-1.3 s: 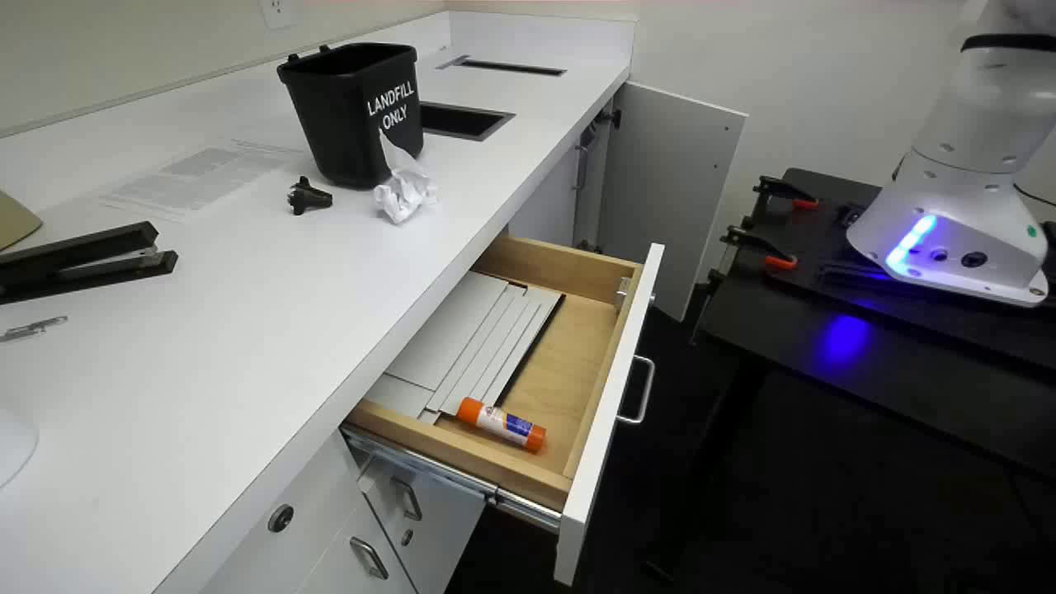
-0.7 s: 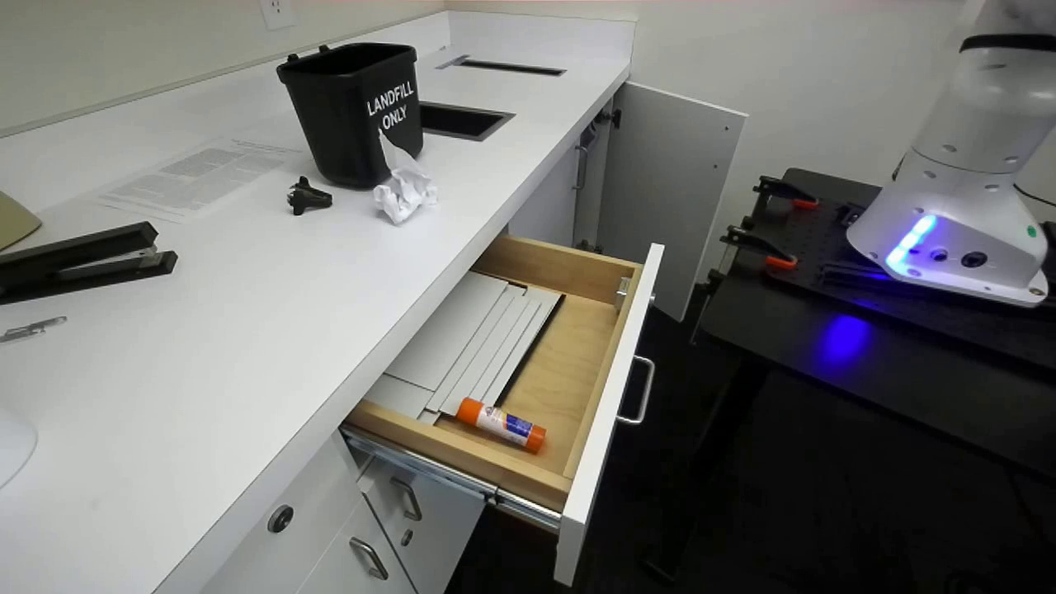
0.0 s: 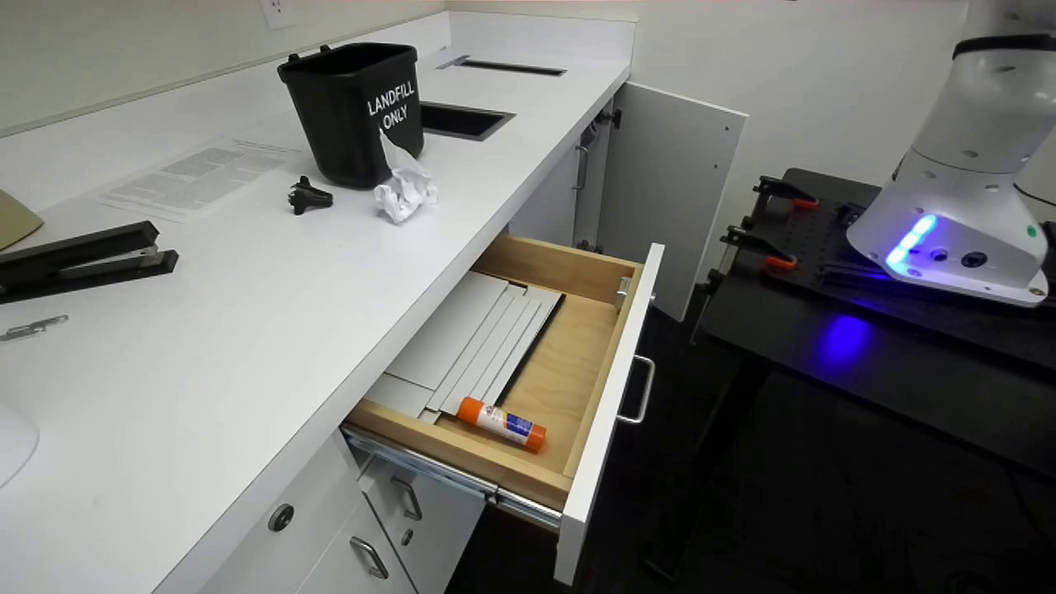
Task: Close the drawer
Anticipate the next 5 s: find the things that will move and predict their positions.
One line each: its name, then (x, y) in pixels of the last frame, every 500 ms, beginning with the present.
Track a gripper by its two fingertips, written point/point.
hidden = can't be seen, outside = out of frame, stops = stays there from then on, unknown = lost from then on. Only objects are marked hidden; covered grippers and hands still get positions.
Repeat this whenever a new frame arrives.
gripper: outside (755, 16)/(809, 46) (749, 45)/(814, 84) (741, 213)/(836, 272) (732, 247)/(832, 300) (730, 300)/(826, 336) (739, 350)/(827, 366) (741, 356)/(785, 356) (723, 386)/(724, 385) (722, 392)/(723, 392) (662, 375)/(662, 374)

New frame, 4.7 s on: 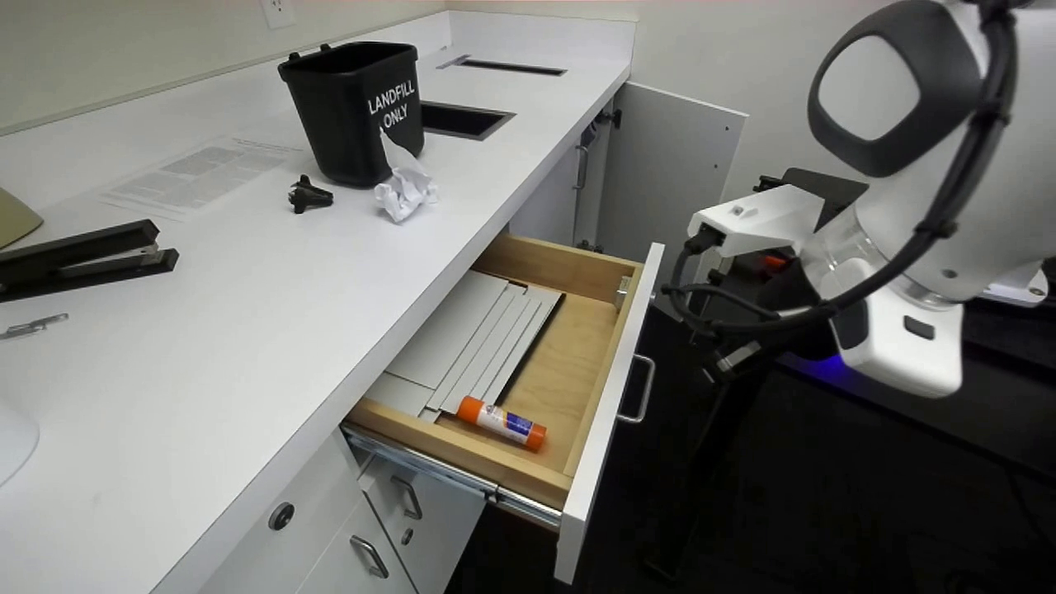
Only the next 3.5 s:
wooden drawer with white front: (508, 373) (505, 371) (473, 363) (438, 353) (420, 348) (389, 339) (374, 334) (370, 333)
orange and white glue stick: (502, 424) (499, 422) (465, 409) (428, 396) (411, 389) hidden hidden hidden
flat white panels: (460, 346) (457, 345) (430, 337) (399, 327) (384, 321) hidden hidden hidden
gripper: (703, 384)/(704, 384) (637, 378)/(638, 378) (603, 362)/(604, 362) (552, 334)/(553, 333) (541, 330)/(541, 330) (506, 318)/(506, 317) (485, 306)/(485, 306) (475, 227)/(476, 226)

